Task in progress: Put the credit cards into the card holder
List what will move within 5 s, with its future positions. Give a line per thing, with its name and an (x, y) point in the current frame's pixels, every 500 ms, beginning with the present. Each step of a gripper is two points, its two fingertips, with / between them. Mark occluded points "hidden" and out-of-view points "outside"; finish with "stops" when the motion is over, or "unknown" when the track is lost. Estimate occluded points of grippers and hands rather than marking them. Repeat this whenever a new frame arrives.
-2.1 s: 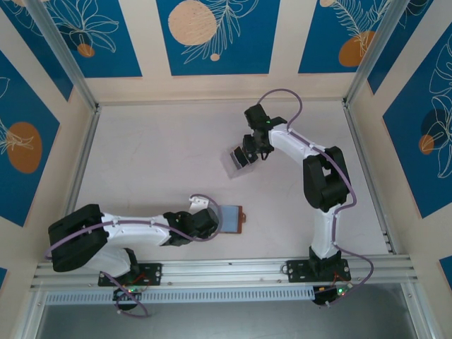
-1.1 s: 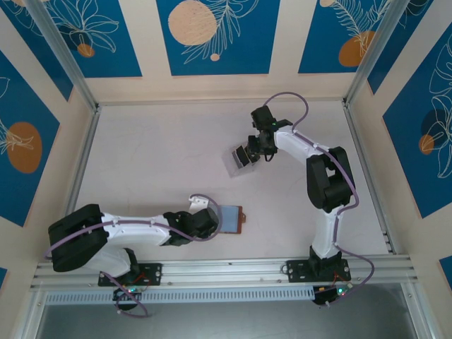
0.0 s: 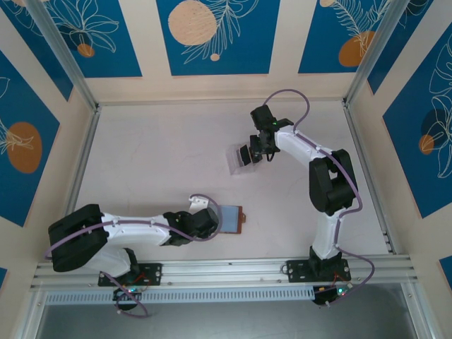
robot's left gripper: (195, 219)/(208, 221) (196, 219)/(208, 222) (196, 219)/(208, 222) (194, 218)/(207, 221) (204, 177)/(220, 178) (228, 160)/(241, 160) (226, 162)/(236, 163) (226, 161)/(234, 162) stops

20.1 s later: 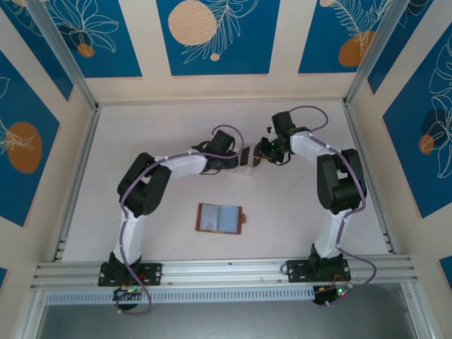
robot's right gripper: (256, 155)/(262, 158) (258, 153)/(264, 155) (259, 152)/(263, 153) (258, 151)/(260, 152) (259, 152)/(262, 152) (259, 152)/(262, 153) (258, 150)/(258, 150) (257, 150)/(257, 150) (259, 152)/(259, 153) (260, 149)/(260, 149) (253, 147)/(253, 147)

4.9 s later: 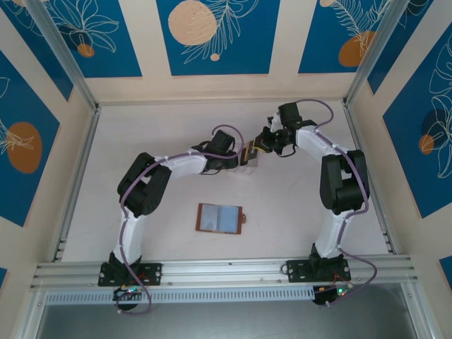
clear plastic card box: (242, 159) (239, 159) (238, 161) (238, 162) (239, 162) (239, 163) (239, 164) (239, 165) (239, 167) stops
black credit card: (252, 150) (254, 150) (256, 150) (255, 153) (254, 155) (253, 159) (254, 161) (255, 163) (256, 165) (254, 168) (252, 170)
stack of dark cards: (244, 156) (241, 156) (239, 158) (239, 159) (239, 160) (240, 160) (240, 161) (240, 162) stops
robot's left gripper: (226, 162)/(233, 161) (224, 162)/(232, 161) (218, 165)/(228, 165) (218, 166)/(230, 165) (221, 158)/(233, 157) (235, 156)/(248, 157) (234, 159)/(247, 161) (235, 159)/(249, 162) (235, 159)/(249, 161) (231, 159)/(246, 160) (232, 159)/(245, 161)
robot's right gripper: (254, 146)/(254, 147) (255, 147)/(256, 148) (260, 146)/(260, 146) (256, 150)/(256, 150) (256, 152)/(257, 152) (255, 155)/(256, 155) (256, 158)/(257, 159) (257, 160)/(257, 161) (258, 162)/(258, 163) (257, 166)/(257, 166) (255, 167)/(256, 167)

